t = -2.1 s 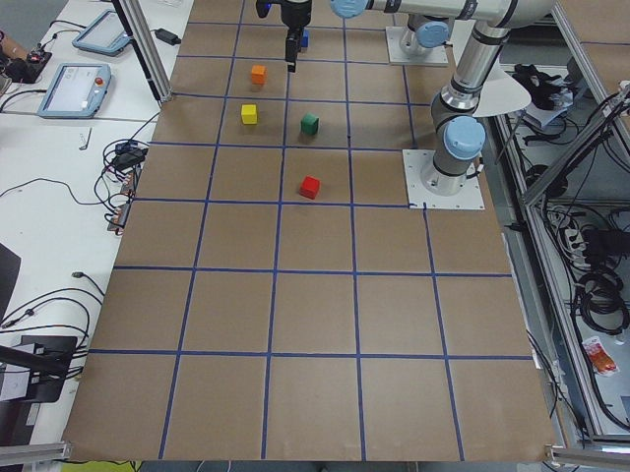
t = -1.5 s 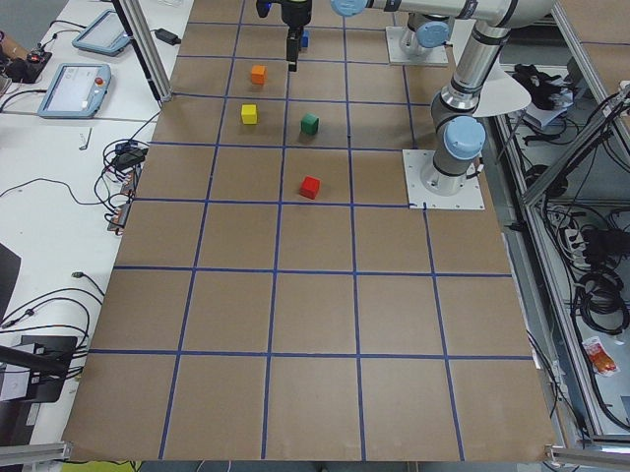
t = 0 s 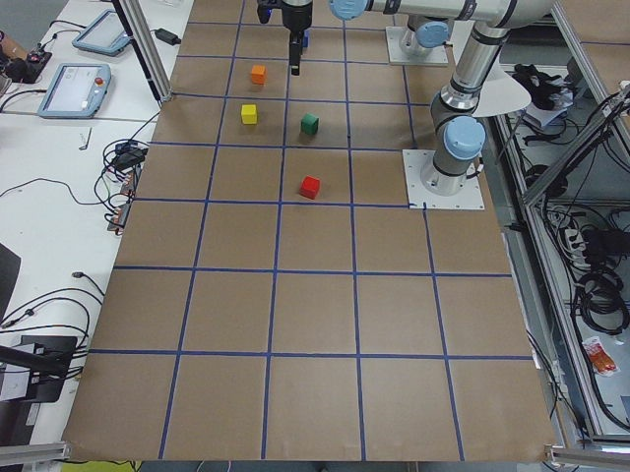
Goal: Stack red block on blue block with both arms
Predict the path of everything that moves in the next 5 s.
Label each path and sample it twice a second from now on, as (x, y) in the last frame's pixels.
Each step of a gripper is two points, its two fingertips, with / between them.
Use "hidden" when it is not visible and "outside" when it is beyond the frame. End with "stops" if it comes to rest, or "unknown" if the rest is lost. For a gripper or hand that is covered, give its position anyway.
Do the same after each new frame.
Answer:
red block: (310, 187) (310, 187) (310, 187) (310, 187) (310, 187) (310, 187) (309, 186) (299, 151) (286, 112) (279, 87) (281, 92)
robot's left gripper: (296, 75)/(299, 56) (299, 109)/(302, 88) (300, 153)/(307, 132) (304, 181)/(314, 161) (307, 191)/(317, 172) (308, 194)/(316, 179) (301, 184)/(307, 173) (286, 143)/(291, 133) (275, 100)/(278, 90) (283, 95)/(286, 85) (282, 99)/(285, 90)

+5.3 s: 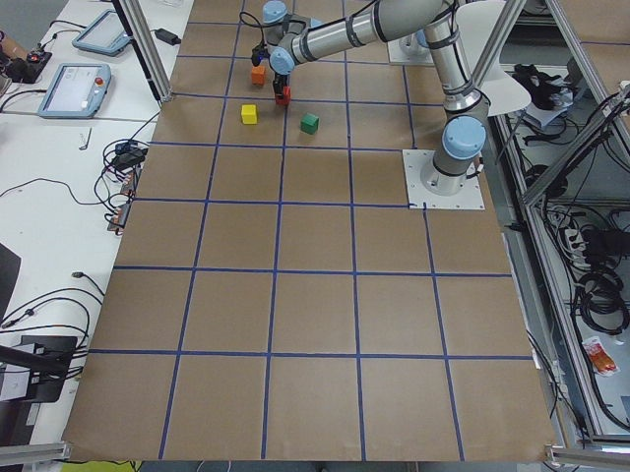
red block: (282, 95) (282, 95) (282, 95) (282, 95) (282, 95) (282, 95) (282, 95) (282, 95) (282, 95) (281, 79) (281, 61)
robot's left gripper: (282, 99)/(286, 89) (276, 97)/(280, 81) (266, 97)/(272, 78) (277, 86)/(284, 66) (283, 80)/(289, 60) (285, 79)/(291, 59) stops
robot's right gripper: outside outside outside (299, 6)/outside (278, 37)/(281, 23) (273, 66)/(277, 52) (275, 84)/(282, 71) (281, 97)/(286, 83) (282, 100)/(287, 87) (284, 99)/(287, 90) (281, 79)/(285, 70)

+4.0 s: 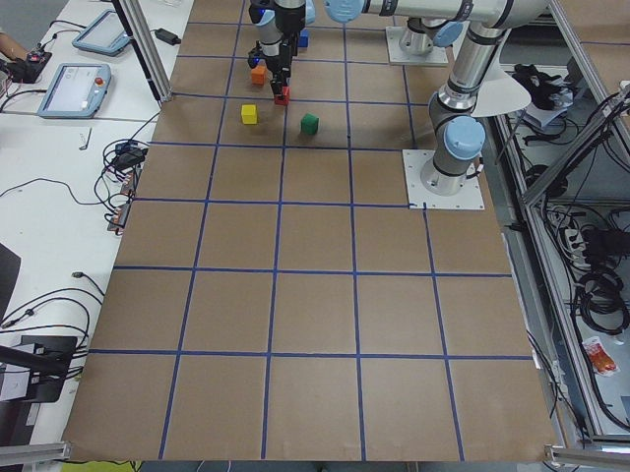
red block: (282, 95) (281, 77) (281, 59) (281, 45) hidden hidden hidden (300, 28) stops
robot's right gripper: (283, 100)/(287, 87) (284, 98)/(287, 90) (281, 76)/(285, 67) (286, 38)/(289, 30) (294, 15)/(296, 7) (300, 12)/(301, 5) (302, 22)/(302, 14) (304, 25)/(304, 18) stops

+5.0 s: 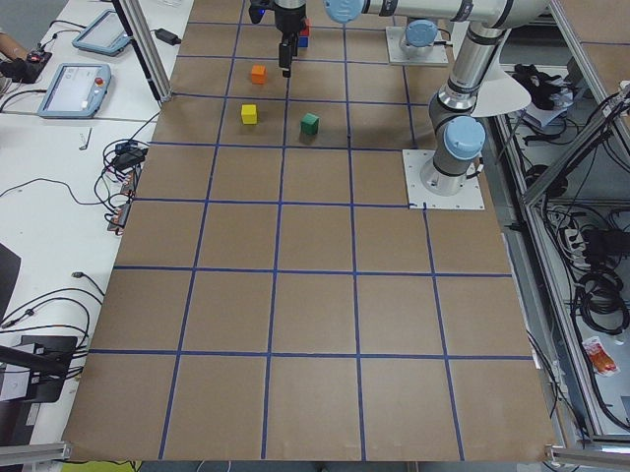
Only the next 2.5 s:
robot's right gripper: (306, 29)/(307, 22) (305, 27)/(306, 15) (301, 3)/outside outside outside outside

